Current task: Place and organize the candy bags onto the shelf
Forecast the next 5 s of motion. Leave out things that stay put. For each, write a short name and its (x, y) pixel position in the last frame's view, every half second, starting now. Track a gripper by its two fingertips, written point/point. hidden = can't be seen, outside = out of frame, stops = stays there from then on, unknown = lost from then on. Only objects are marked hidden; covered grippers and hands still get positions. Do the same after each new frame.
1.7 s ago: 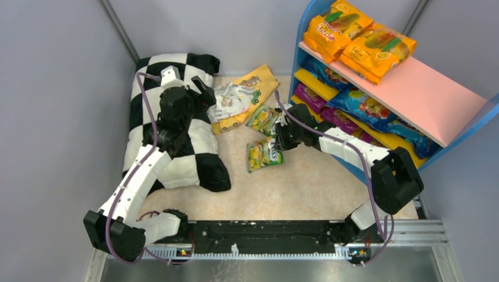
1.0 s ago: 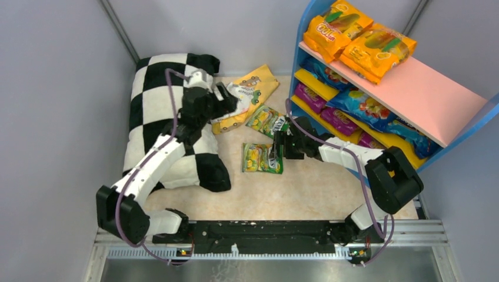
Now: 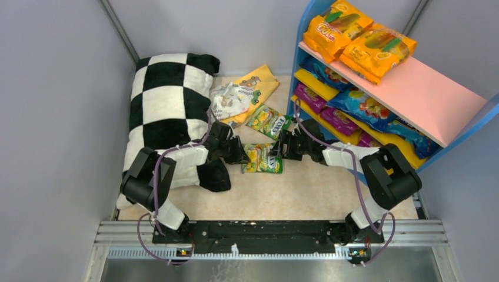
green candy bag: (262, 158) (261, 157) (265, 155) (280, 143) (298, 129) (309, 125) stops
robot's left gripper: (247, 161)/(250, 160) (246, 162)/(248, 161) (238, 154)/(244, 152) (234, 86)/(247, 85) (224, 97)/(240, 97) (219, 95)/(235, 94) (218, 95)/(234, 94) (220, 96)/(235, 95) stops
robot's right gripper: (269, 154)/(281, 156) (261, 155)/(268, 157) (263, 151)/(263, 152) (304, 137)/(304, 137) (318, 128)/(319, 128) (306, 125)/(308, 122) (304, 130)/(308, 125) (306, 121)/(307, 120) (302, 122)/(303, 122) (300, 124)/(305, 116) (307, 129)/(312, 123)

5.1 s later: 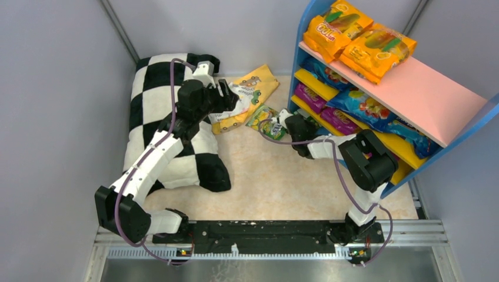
green candy bag: (268, 122) (268, 122) (268, 122) (268, 122) (268, 122) (266, 124) (259, 142) (258, 146) stops
robot's left gripper: (222, 97)/(237, 96) (222, 97)/(237, 96) (222, 97)/(237, 96) (220, 97)/(239, 96) (220, 97)/(238, 95) (220, 97)/(238, 95) (219, 97)/(237, 95) (223, 99)/(240, 97) (245, 140)/(259, 140) (245, 168)/(260, 168) (251, 168)/(259, 167)
robot's right gripper: (308, 129)/(313, 124) (312, 129)/(314, 127) (295, 138)/(307, 129) (268, 134)/(284, 135) (270, 132)/(283, 137) (271, 135)/(271, 135) (249, 164)/(258, 164) (262, 154)/(274, 143) (280, 162)/(294, 144) (278, 161)/(291, 143) (279, 166)/(287, 149)

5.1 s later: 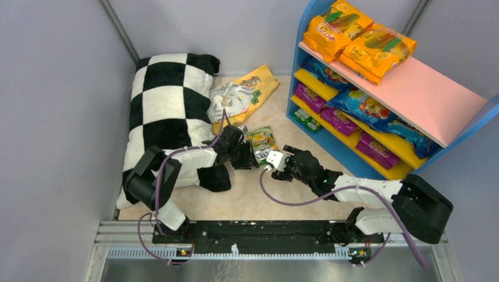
green candy bag: (261, 146) (260, 143) (261, 141) (260, 138) (261, 136) hidden hidden (329, 141) stops
robot's left gripper: (251, 168)/(259, 166) (254, 162)/(254, 162) (256, 156)/(256, 156) (253, 153)/(253, 153) (242, 139)/(249, 138) (229, 98)/(245, 96) (223, 96)/(241, 96) stops
robot's right gripper: (279, 166)/(287, 150) (271, 164)/(275, 148) (263, 162)/(266, 143) (254, 146)/(257, 135) (256, 140)/(256, 139) (279, 137)/(280, 137) (318, 142)/(319, 142) (325, 142)/(325, 142) (322, 140)/(323, 139) (319, 147)/(325, 140) (328, 141)/(328, 141)

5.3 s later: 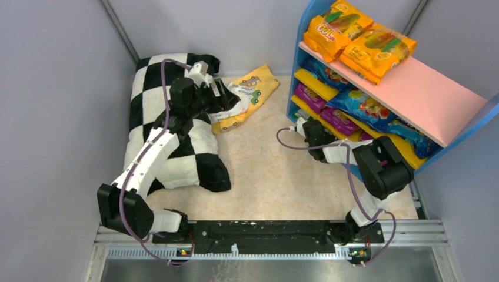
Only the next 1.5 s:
robot's left gripper: (223, 100)/(239, 98) (223, 100)/(239, 97) (231, 100)/(248, 103) (211, 97)/(228, 120)
robot's right gripper: (330, 137)/(330, 136) (304, 148)/(320, 131) (301, 136)/(325, 120) (374, 141)/(385, 118)

